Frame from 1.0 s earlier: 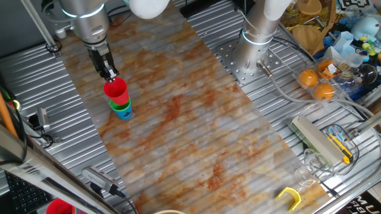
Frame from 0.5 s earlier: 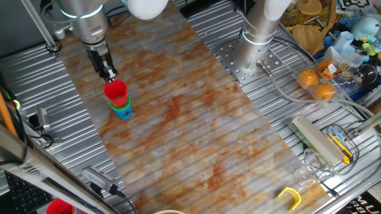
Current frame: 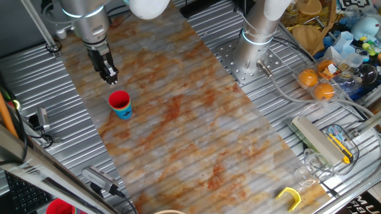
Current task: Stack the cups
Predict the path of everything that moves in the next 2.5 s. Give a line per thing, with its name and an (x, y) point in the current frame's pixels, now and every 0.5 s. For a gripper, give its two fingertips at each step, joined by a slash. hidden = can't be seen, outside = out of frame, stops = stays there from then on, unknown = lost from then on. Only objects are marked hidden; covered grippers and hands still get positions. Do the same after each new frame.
gripper: (111, 84)/(108, 81) (114, 87)/(109, 80) (114, 84)/(114, 84) (115, 84)/(115, 84) (124, 76)/(124, 76) (130, 66)/(130, 66)

